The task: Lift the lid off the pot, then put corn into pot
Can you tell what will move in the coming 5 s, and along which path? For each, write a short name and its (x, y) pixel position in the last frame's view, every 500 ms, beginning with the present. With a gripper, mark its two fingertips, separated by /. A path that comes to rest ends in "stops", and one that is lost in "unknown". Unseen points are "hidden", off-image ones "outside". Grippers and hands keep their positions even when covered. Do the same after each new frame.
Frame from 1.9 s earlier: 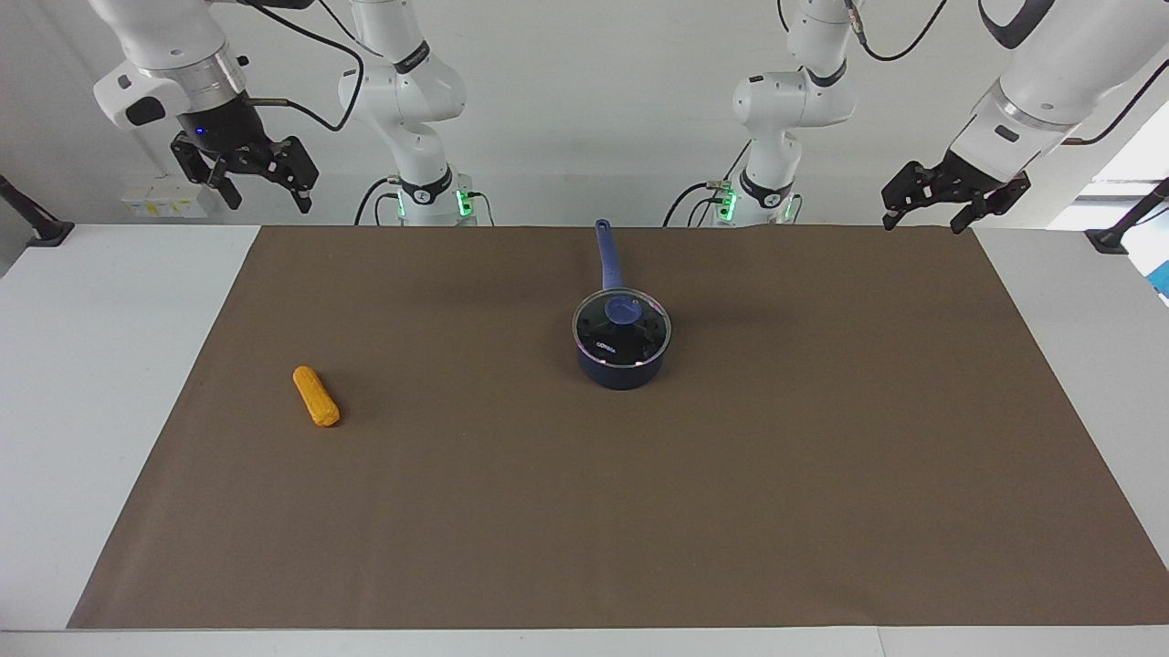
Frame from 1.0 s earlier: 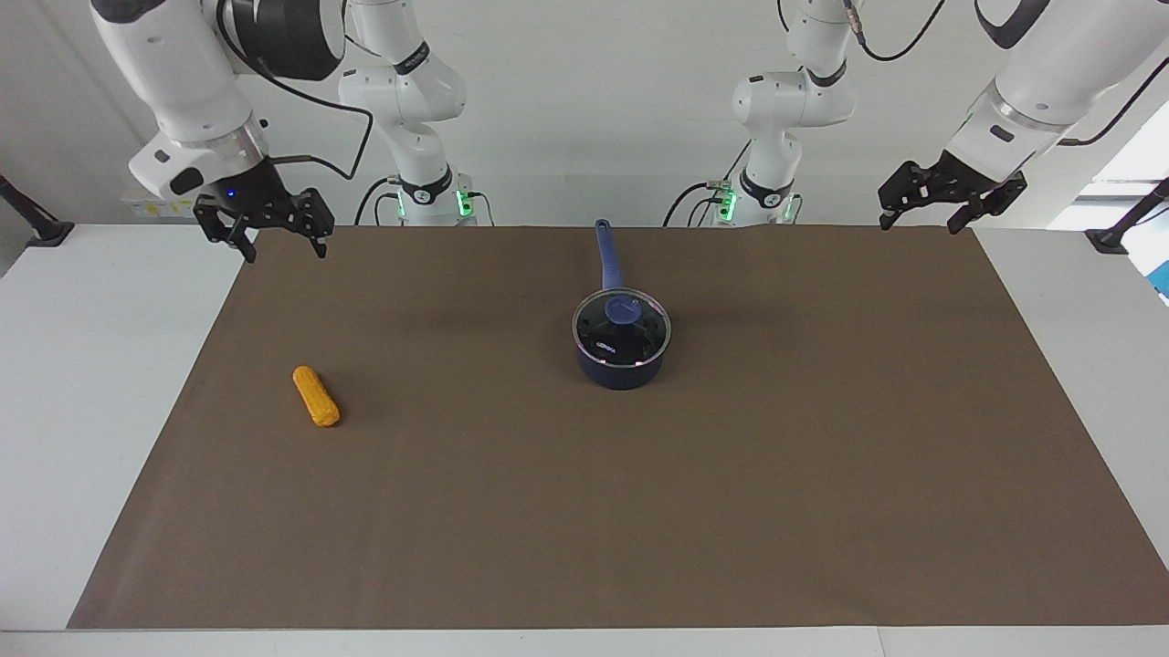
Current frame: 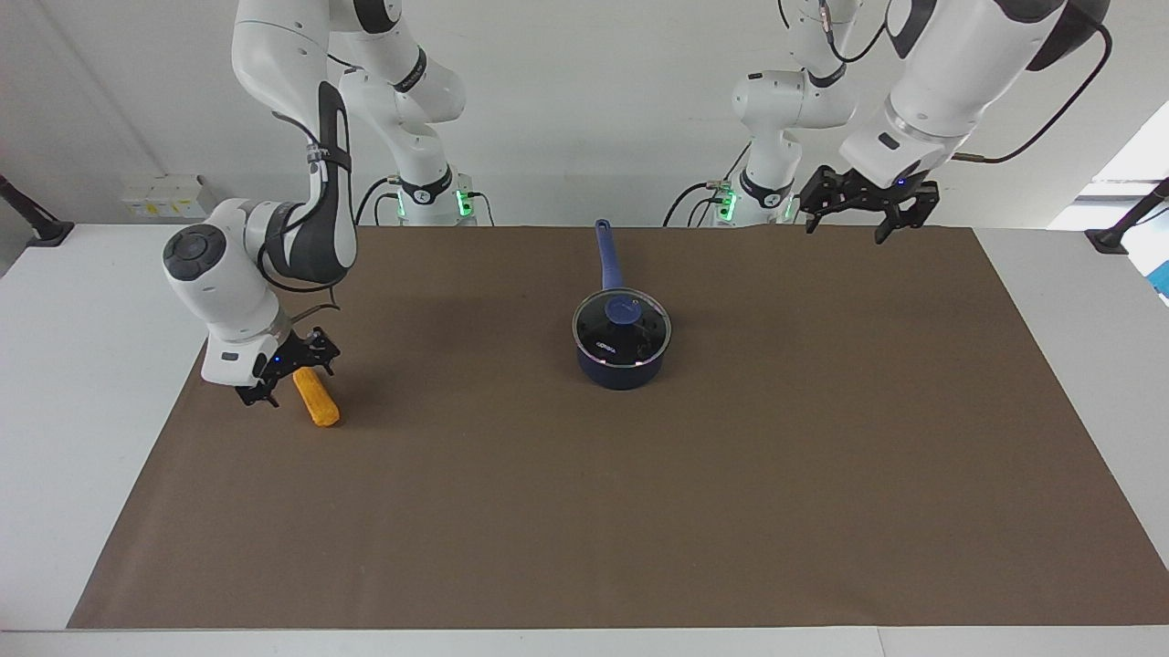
yellow corn cob: (316, 396) (316, 396) (316, 397) (306, 397) (288, 358) (283, 295) (292, 262) (369, 271) (475, 297) (566, 317) (619, 325)
glass lid with blue knob: (621, 325) (621, 325) (621, 325) (621, 325) (621, 325) (625, 327) (628, 321) (673, 322) (762, 341) (853, 353) (907, 357)
robot's left gripper: (817, 228)/(881, 237) (742, 249)/(803, 257) (682, 269)/(740, 274) (624, 297)/(678, 298) (601, 314)/(651, 314) (610, 315)/(643, 315) (613, 306)/(648, 306) (655, 301)/(692, 299) (752, 333)/(790, 328) (856, 347)/(894, 344) (908, 345)/(943, 344)
robot's right gripper: (276, 402)/(326, 373) (289, 411)/(335, 382) (305, 406)/(325, 393) (297, 406)/(316, 397) (281, 358)/(302, 353) (276, 293)/(298, 288) (283, 257)/(306, 254) (354, 261)/(377, 259) (480, 300)/(501, 297) (568, 319)/(588, 316) (615, 324)/(633, 320)

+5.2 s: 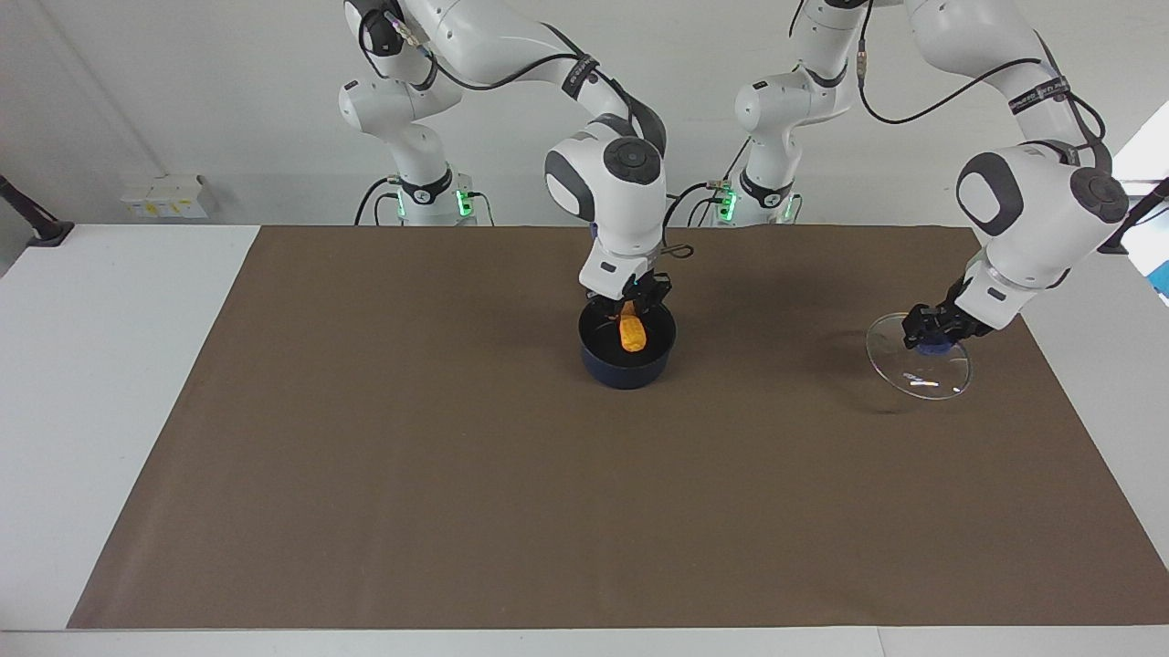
glass lid with blue knob: (919, 356) (895, 352) stops
robot's left gripper: (913, 344)/(947, 343) (891, 341)/(923, 341) (891, 344)/(938, 342) (859, 362)/(908, 355) (855, 336)/(909, 331) (867, 296)/(924, 292) (871, 262)/(930, 258) (878, 236)/(938, 233) (882, 230)/(943, 230) stops
robot's right gripper: (618, 324)/(636, 321) (617, 331)/(634, 327) (616, 339)/(633, 335) (607, 340)/(642, 333) (558, 324)/(612, 318) (462, 310)/(521, 313) (379, 258)/(442, 269) (325, 208)/(387, 221) (240, 189)/(309, 194) (243, 193)/(313, 195) (249, 192)/(318, 194)

